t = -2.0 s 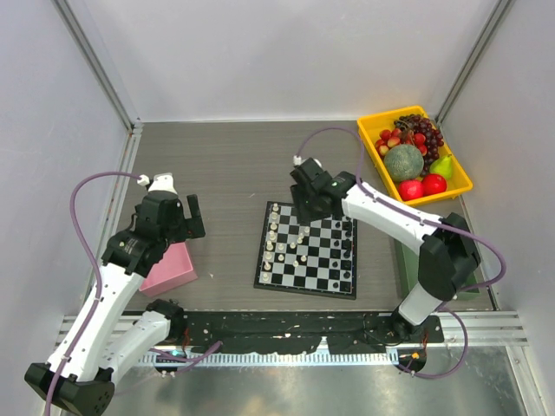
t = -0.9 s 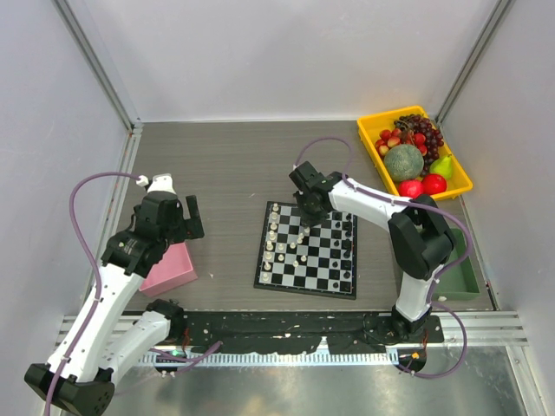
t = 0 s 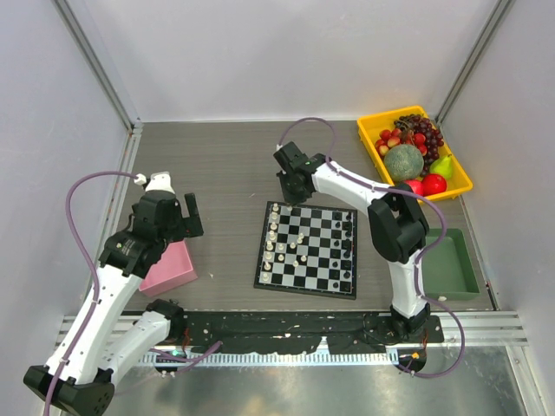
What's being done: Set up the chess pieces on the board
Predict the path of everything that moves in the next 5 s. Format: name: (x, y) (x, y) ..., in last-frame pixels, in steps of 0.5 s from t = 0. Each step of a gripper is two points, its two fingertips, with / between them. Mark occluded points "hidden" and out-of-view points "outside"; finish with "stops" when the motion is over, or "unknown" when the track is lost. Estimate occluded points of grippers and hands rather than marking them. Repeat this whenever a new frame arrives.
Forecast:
white pawn: (302, 235) (302, 235) (302, 235) (302, 235) (302, 235) (303, 235) (303, 235) (292, 220) (287, 219) stops
robot's right gripper: (289, 205)/(291, 205) (285, 207)/(287, 206) (281, 209)/(289, 207) (292, 210)/(303, 208) (299, 231)/(307, 229) (300, 233)/(306, 231) (301, 233)/(303, 233) (291, 216)/(293, 216) (287, 218)/(290, 217) (284, 216)/(286, 216) (281, 217)/(290, 214)

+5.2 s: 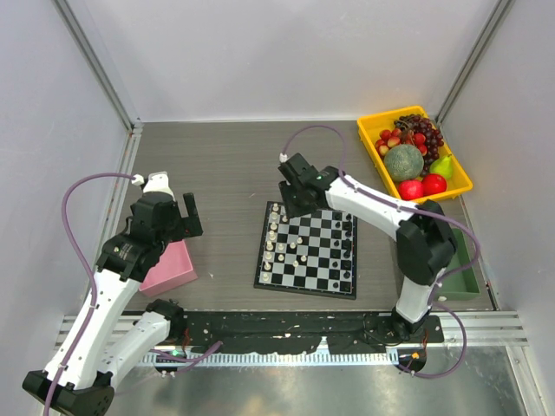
white pawn: (299, 240) (299, 240) (299, 240) (299, 240) (299, 240) (299, 240) (299, 238) (299, 238) (299, 238) (294, 235) (286, 229)
robot's right gripper: (288, 217)/(297, 215) (294, 238)/(301, 236) (294, 239)/(301, 238) (295, 238)/(303, 236) (299, 235)/(306, 233) (299, 239)/(305, 237) (296, 233)/(297, 232) (289, 230)/(295, 229) (296, 238)/(302, 237) (291, 229)/(293, 228) (284, 228)/(286, 228)

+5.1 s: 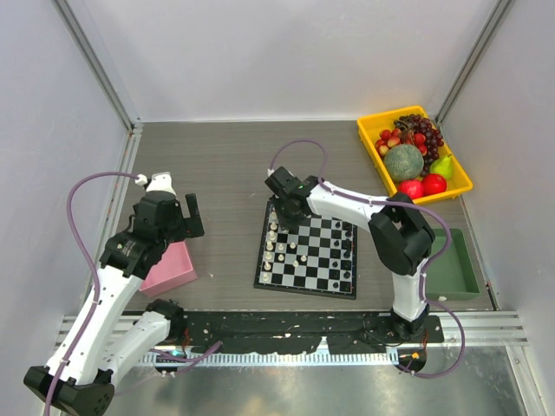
white pawn: (293, 245) (293, 245) (293, 245) (293, 245) (293, 245) (292, 244) (288, 241) (284, 238) stops
robot's right gripper: (284, 228)/(286, 227) (282, 227)/(285, 227) (280, 227)/(289, 224) (292, 239)/(299, 236) (290, 242)/(297, 240) (292, 245)/(294, 244) (286, 237)/(288, 237) (283, 236)/(285, 235) (281, 237)/(286, 235) (284, 235)/(292, 232) (286, 250)/(291, 248)

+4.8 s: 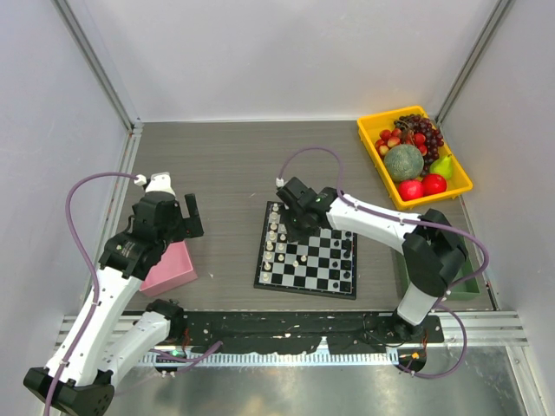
robot's right gripper: (290, 241)/(295, 239) (284, 253)/(289, 251) (285, 256)/(289, 255) (284, 260)/(288, 258) (286, 256)/(291, 253) (296, 253)/(303, 251) (300, 255)/(307, 253) (302, 257)/(305, 256) (302, 257)/(306, 256) (302, 250)/(304, 249) (287, 260)/(289, 259)

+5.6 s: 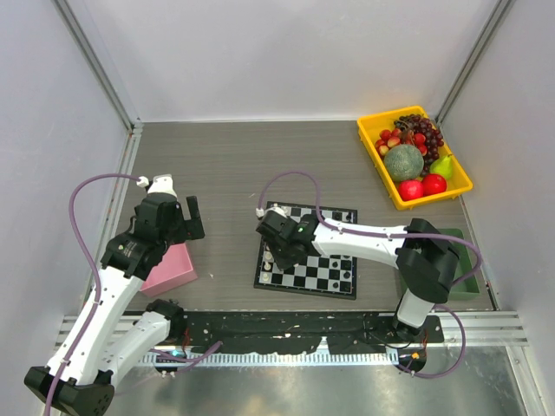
robot's right gripper: (280, 266)/(282, 266) (279, 267)/(281, 266) (274, 270)/(282, 265) (285, 250)/(296, 245) (290, 257)/(300, 253) (293, 262)/(299, 259) (294, 263)/(298, 261) (295, 262)/(297, 261) (285, 278)/(287, 277) (279, 279)/(281, 278) (276, 278)/(278, 277)

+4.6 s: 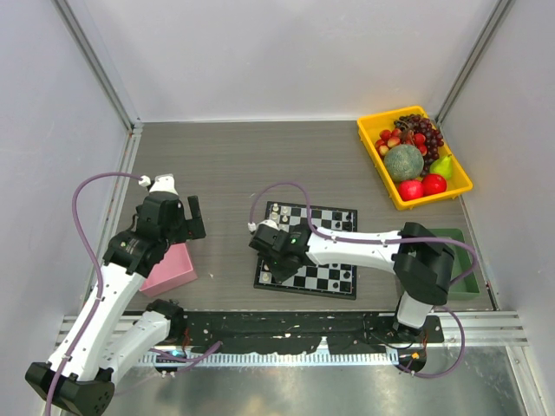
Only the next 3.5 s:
robot's left gripper: (166, 229)/(200, 223) (166, 229)/(200, 223) (166, 229)/(200, 224) (166, 229)/(200, 223) (168, 230)/(201, 224) (172, 228)/(205, 222) (189, 214)/(222, 212) (189, 208)/(222, 206)
robot's right gripper: (278, 279)/(280, 278) (276, 278)/(278, 277) (276, 278)/(278, 276) (271, 277)/(280, 271) (289, 239)/(316, 231) (333, 210)/(364, 210) (344, 199)/(375, 201) (336, 196)/(366, 197)

